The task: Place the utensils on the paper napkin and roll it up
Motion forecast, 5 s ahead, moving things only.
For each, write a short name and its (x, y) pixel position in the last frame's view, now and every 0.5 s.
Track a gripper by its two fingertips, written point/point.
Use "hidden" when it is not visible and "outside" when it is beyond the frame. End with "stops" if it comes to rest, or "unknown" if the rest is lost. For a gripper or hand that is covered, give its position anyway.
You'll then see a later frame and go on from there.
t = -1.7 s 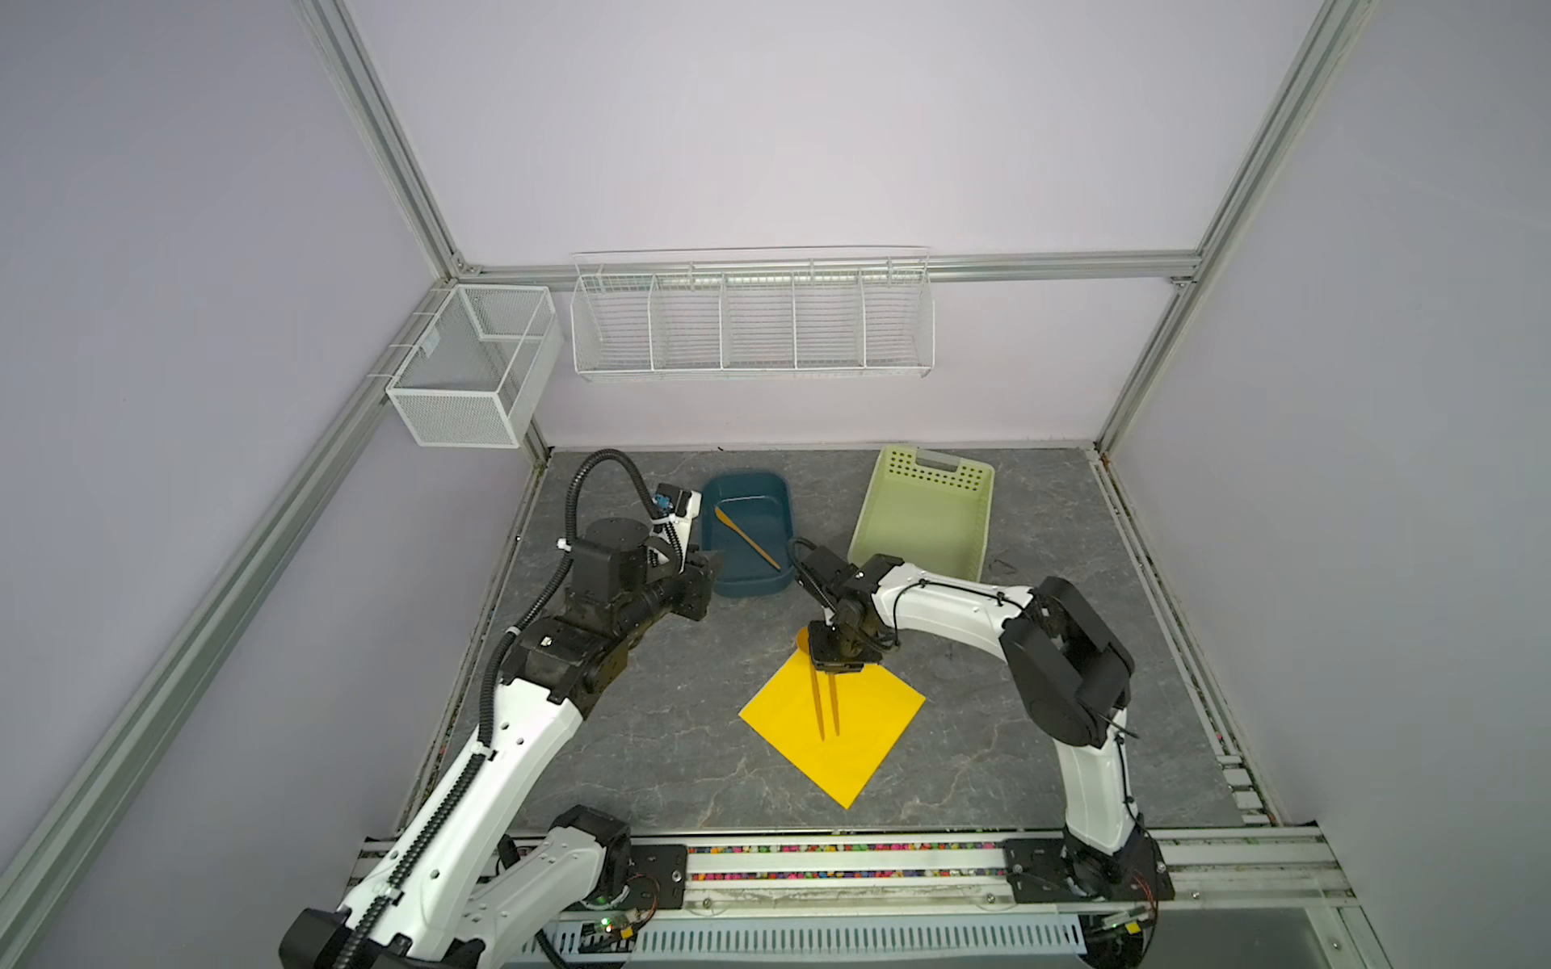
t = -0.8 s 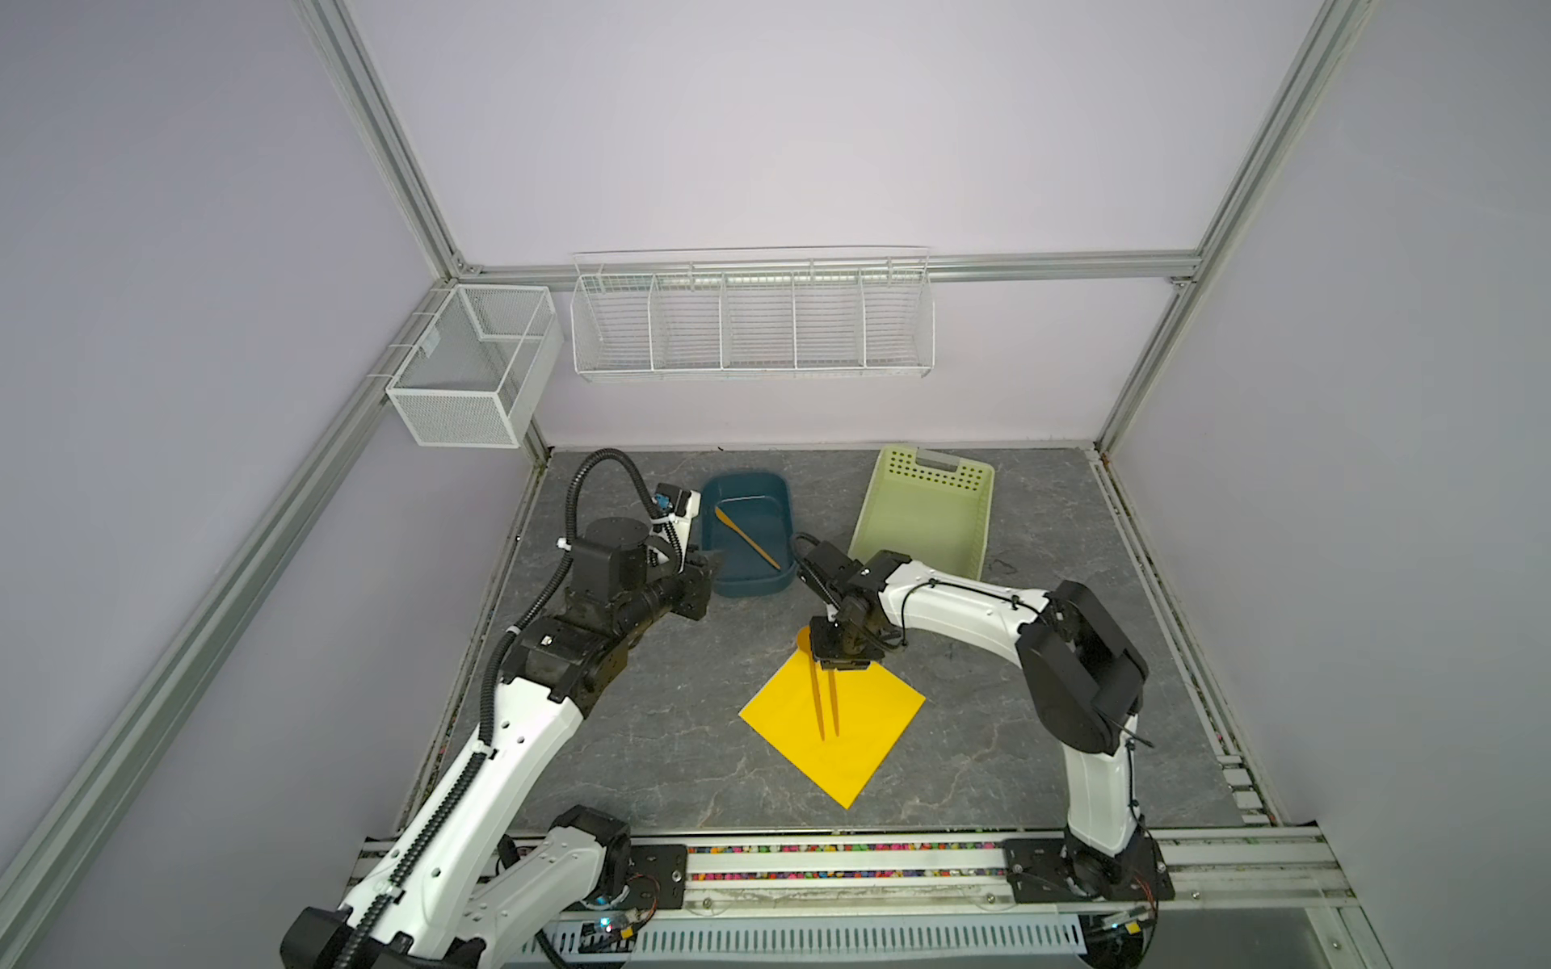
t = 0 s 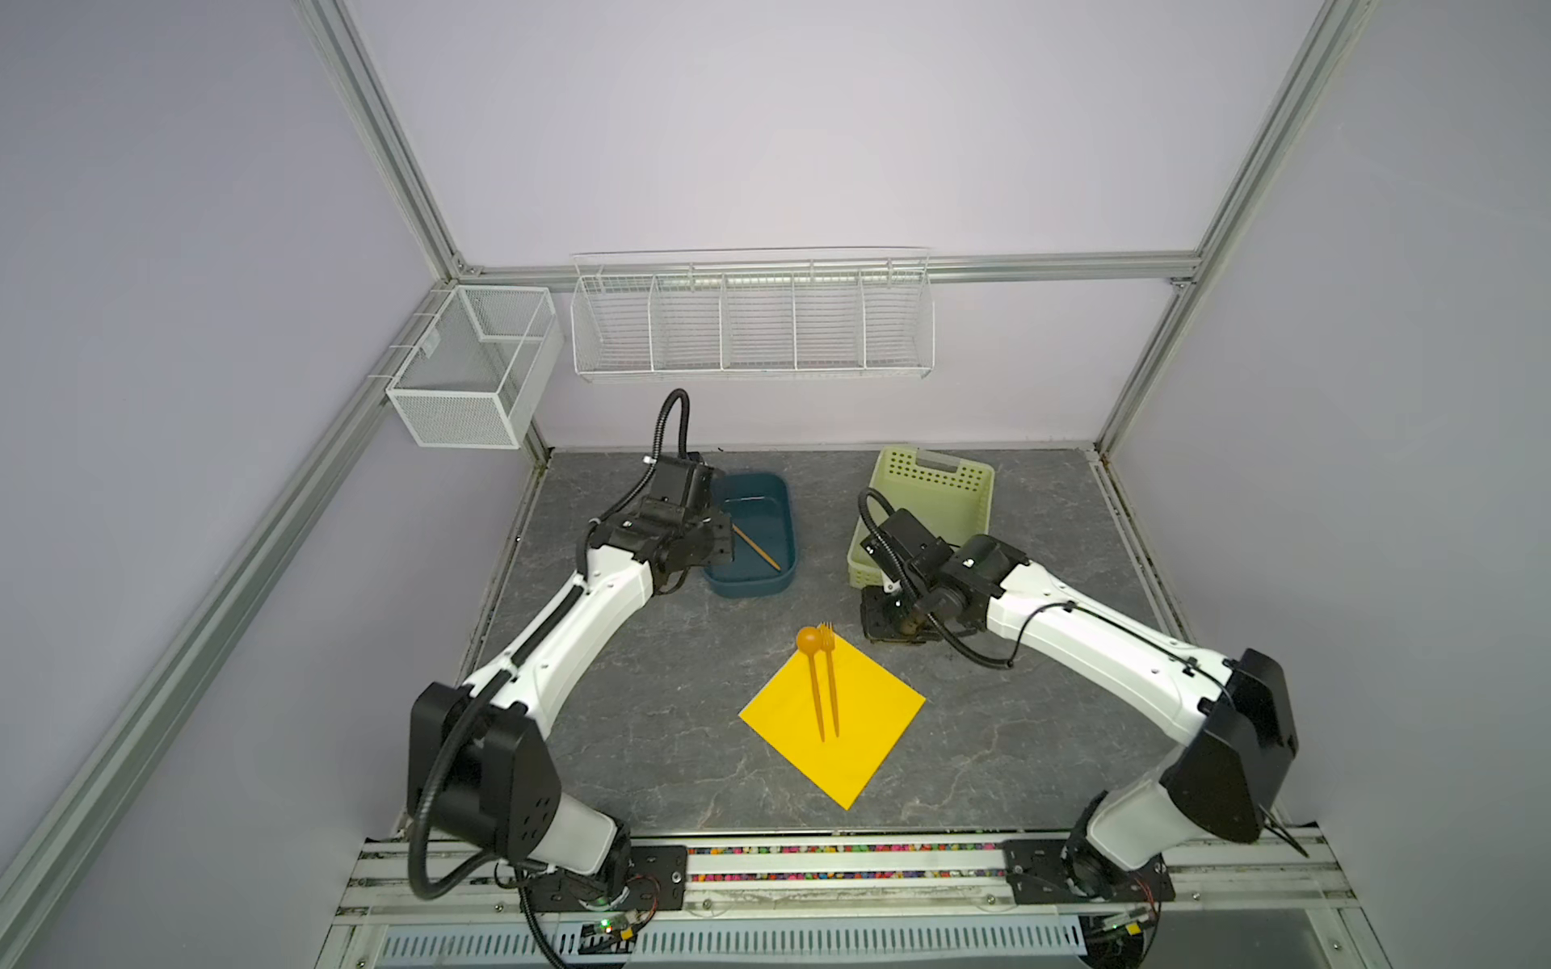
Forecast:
orange plastic knife: (746, 538) (746, 538) (746, 538) (746, 538) (746, 538) (749, 538) (756, 536) (763, 530) (796, 532) (820, 554) (823, 560)
left gripper: (722, 560)/(732, 535) (732, 554)/(746, 533) (743, 548)/(760, 530) (750, 547)/(768, 532) (752, 550)/(767, 540) (754, 549)/(765, 544) (755, 545)/(765, 543) (760, 541)/(770, 538) (790, 557)/(797, 549) (811, 581)/(818, 571) (812, 586)/(819, 577)
right gripper: (868, 637)/(872, 615) (883, 629)/(888, 607) (897, 620)/(904, 599) (906, 616)/(914, 594) (908, 620)/(915, 598) (912, 623)/(917, 601) (912, 620)/(918, 598) (908, 612)/(915, 590) (886, 594)/(896, 575) (846, 572)/(856, 553) (823, 565)/(831, 549)

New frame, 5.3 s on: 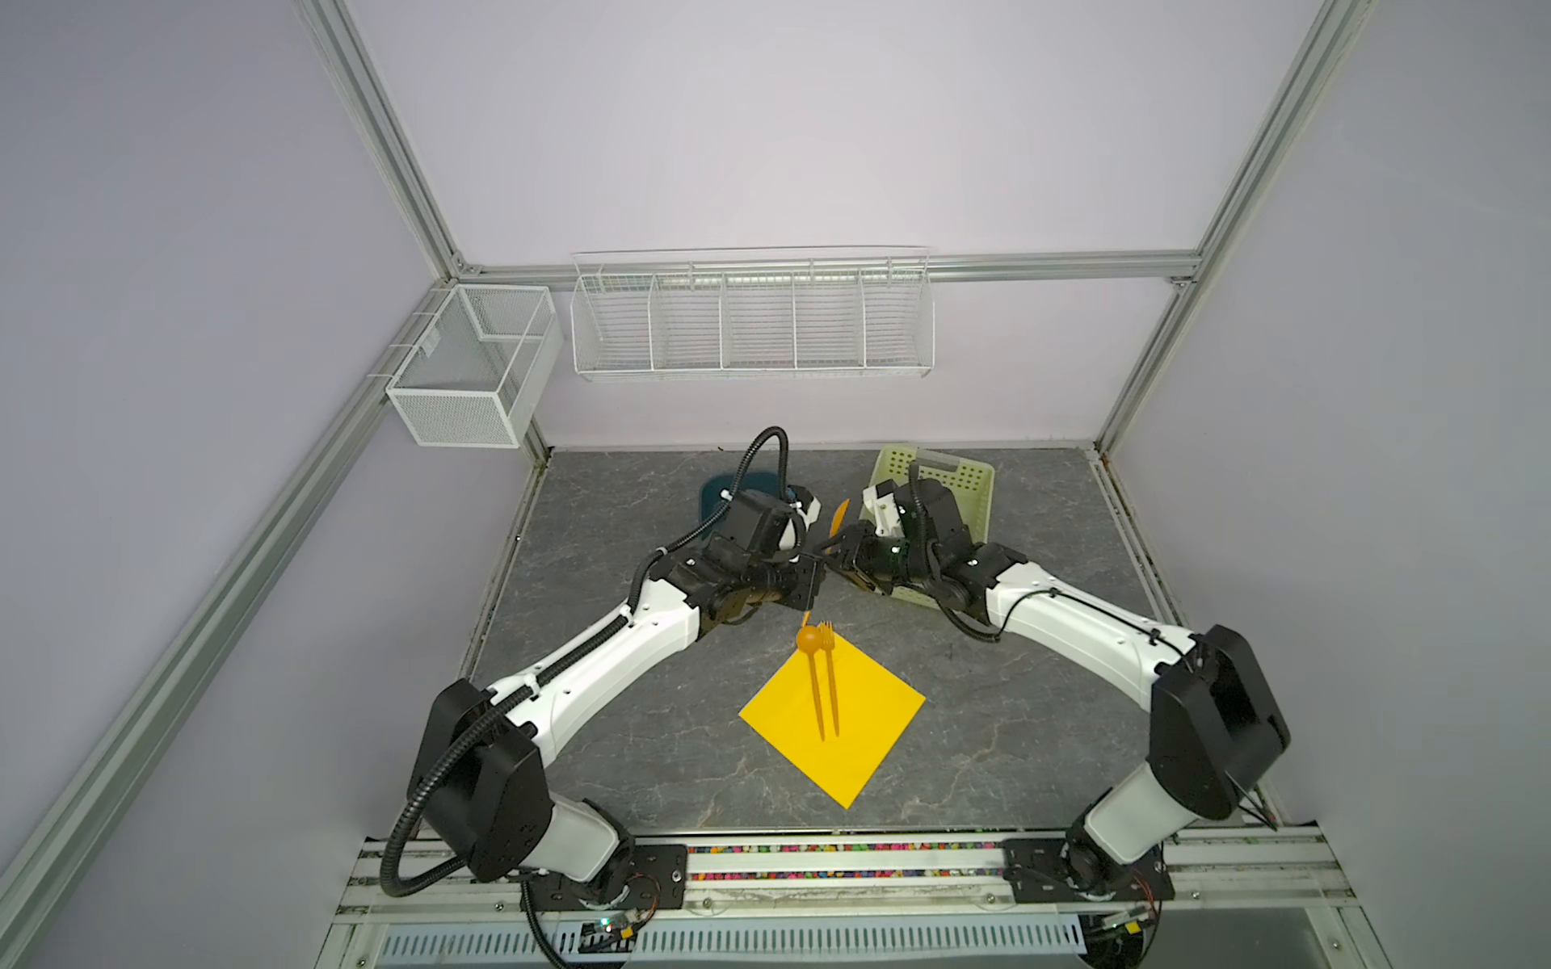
orange plastic knife: (824, 560) (826, 562) (858, 569) (885, 572) (889, 574) (877, 555) (863, 543) (863, 543) (863, 544) (867, 556) (871, 568)
left gripper: (812, 586)/(819, 577) (814, 596)/(824, 569) (835, 607)/(838, 583) (870, 624)/(861, 597) (893, 639)/(885, 623) (882, 612)/(878, 603) (865, 594)/(865, 584) (865, 595)/(865, 584) (863, 596)/(864, 584) (849, 598)/(852, 581) (834, 599)/(841, 579)
right gripper: (822, 562)/(829, 550) (824, 562)/(831, 552) (849, 573)/(852, 561) (871, 576)/(871, 567) (872, 581)/(875, 569) (881, 588)/(883, 566) (871, 582)/(874, 561) (861, 571)/(865, 555) (854, 563)/(858, 551) (859, 574)/(862, 563) (863, 584)/(866, 574)

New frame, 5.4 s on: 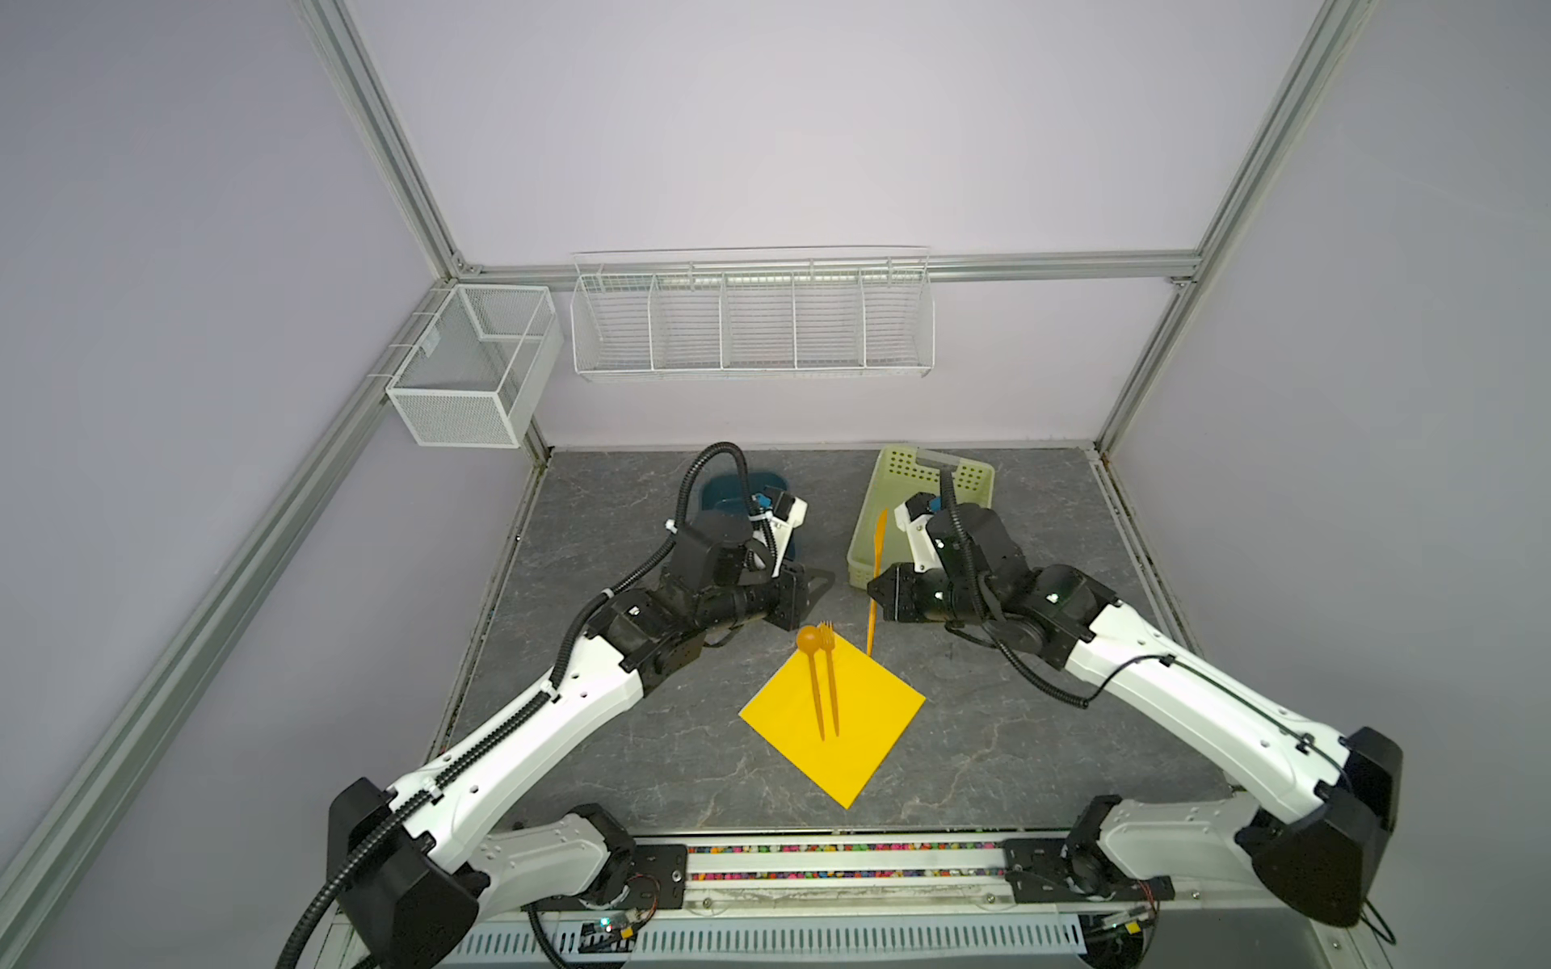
orange plastic knife: (875, 579) (859, 648) (844, 669) stops
left gripper: (822, 601)/(831, 577) (740, 591)/(750, 567) (715, 597)/(725, 573) stops
right gripper: (868, 594)/(870, 584) (853, 656)/(864, 653) (839, 672)/(849, 672) (840, 675)/(850, 675) (840, 677)/(851, 677) (839, 677)/(852, 677) (839, 678)/(853, 678) (838, 678)/(856, 678) (841, 664)/(860, 664) (848, 703)/(868, 705) (851, 758)/(866, 752)

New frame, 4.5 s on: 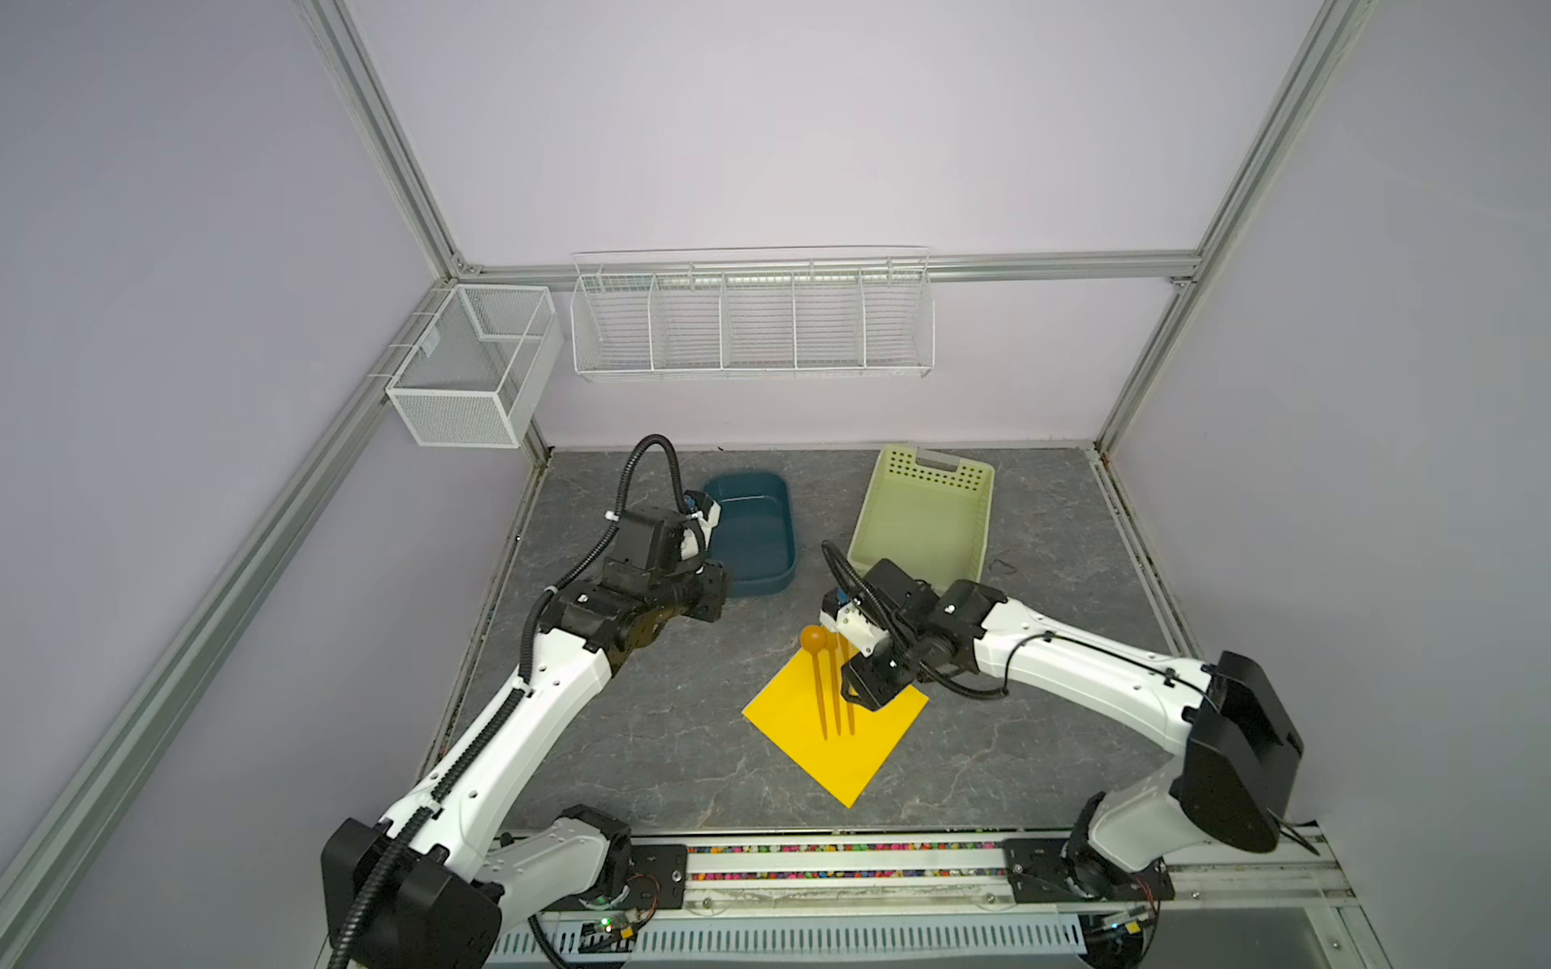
left gripper: (717, 601)/(727, 577) (716, 601)/(726, 577) (715, 601)/(725, 577) (715, 601)/(725, 577) (715, 601)/(725, 577) (722, 603)/(732, 579) (722, 603)/(732, 579) (722, 603)/(732, 579) (722, 603)/(732, 579) (759, 635)/(771, 613) (759, 685)/(769, 663)
right gripper: (848, 703)/(868, 705) (851, 758)/(866, 752) (849, 804)/(862, 792) (838, 814)/(851, 802) (836, 814)/(848, 804) (836, 819)/(848, 809) (836, 824)/(846, 814) (836, 824)/(846, 816) (836, 821)/(846, 816) (841, 807)/(851, 802) (838, 788)/(847, 783)

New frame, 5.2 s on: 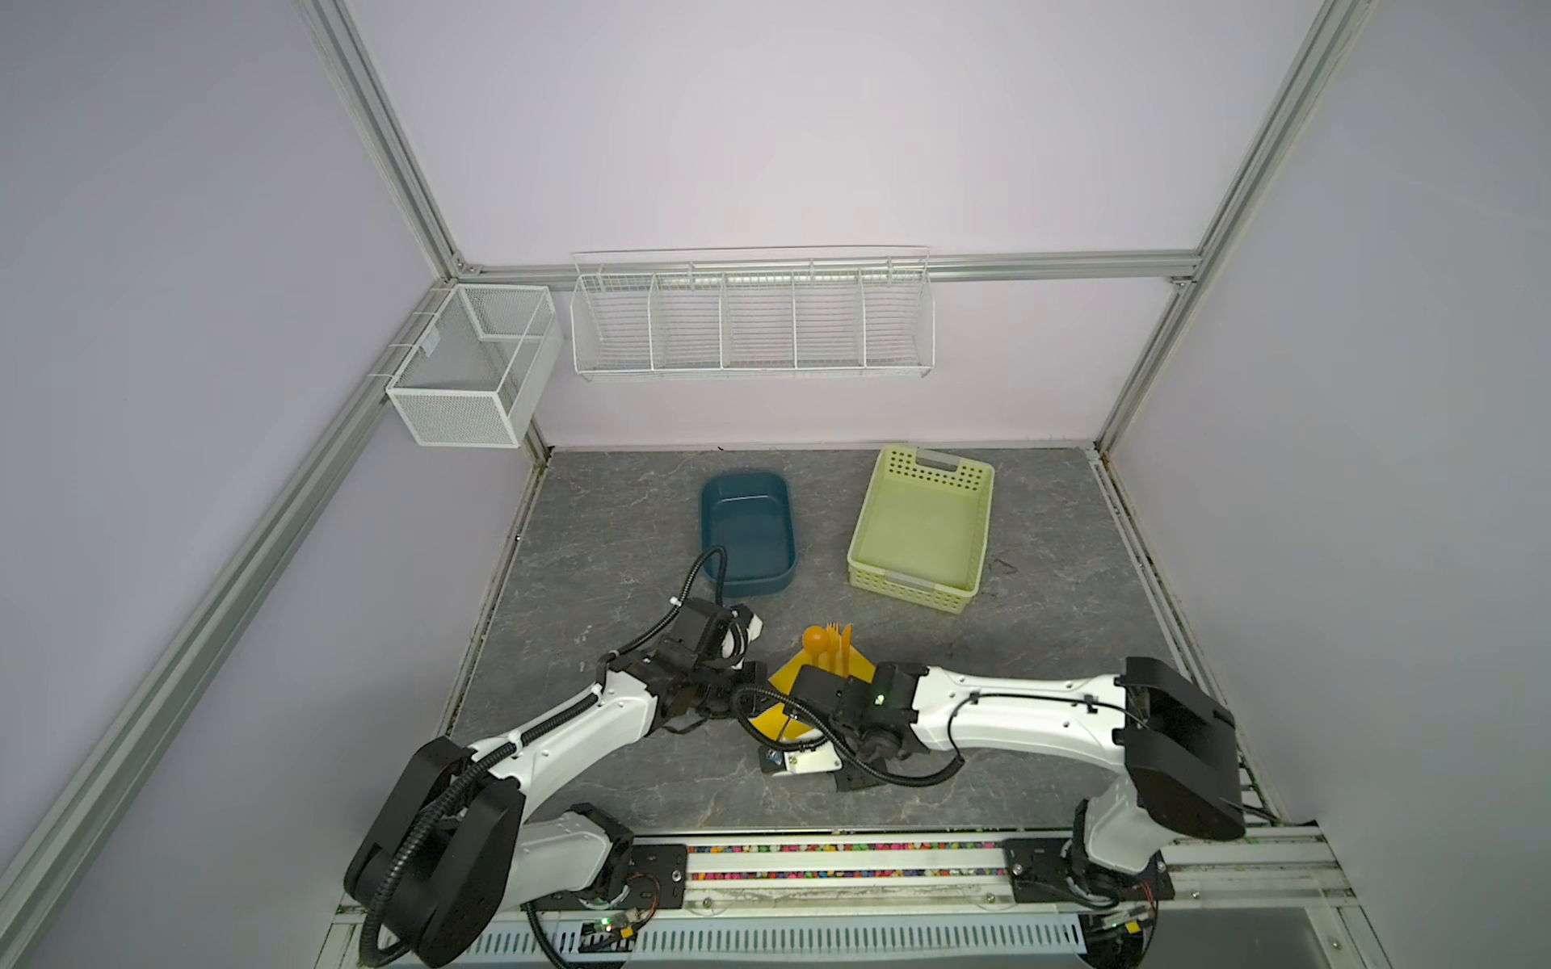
left gripper: (759, 705)/(768, 683) (762, 715)/(770, 694) (765, 725)/(773, 705) (768, 726)/(775, 712) (768, 724)/(775, 712) (766, 725)/(773, 713) (765, 728)/(771, 716) (764, 731)/(769, 719) (773, 732)/(776, 719) (788, 732)/(788, 719) (792, 734)/(790, 722)
right gripper: (836, 780)/(846, 775) (834, 764)/(844, 759) (832, 747)/(841, 742) (829, 735)/(838, 731) (829, 731)/(839, 726) (831, 729)/(841, 724) stops

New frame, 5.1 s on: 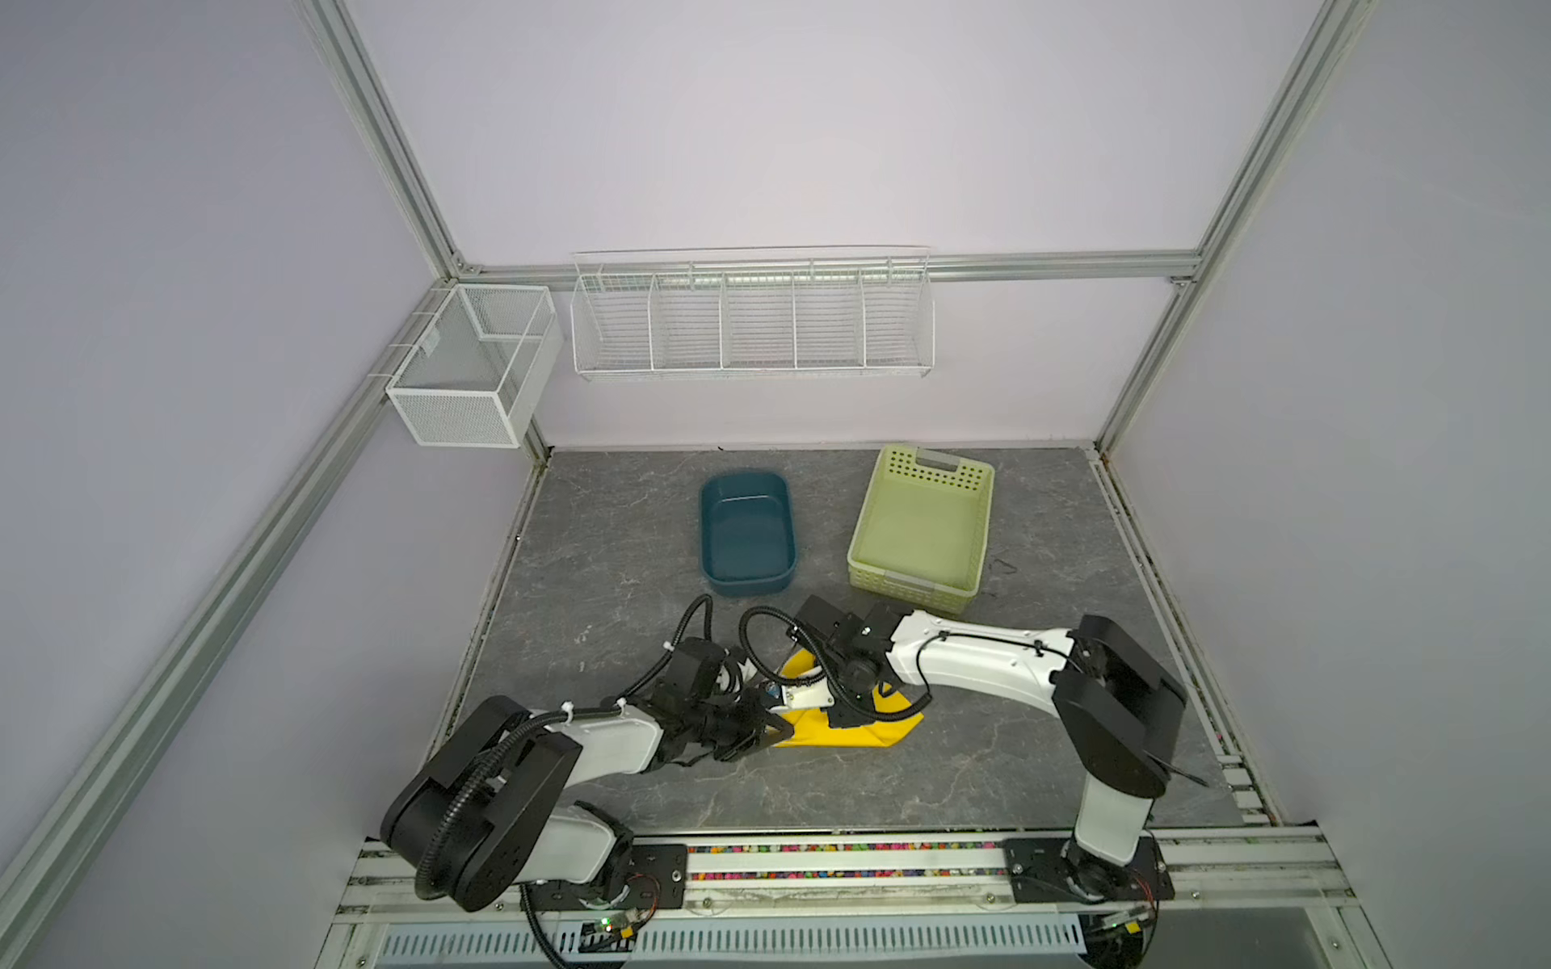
right gripper: (831, 717)/(841, 712) (829, 719)/(843, 712) (839, 727)/(853, 724) (850, 735)/(863, 738) (856, 739)/(868, 745) (855, 739)/(867, 746) (853, 739)/(865, 746) (852, 739)/(864, 746) stops

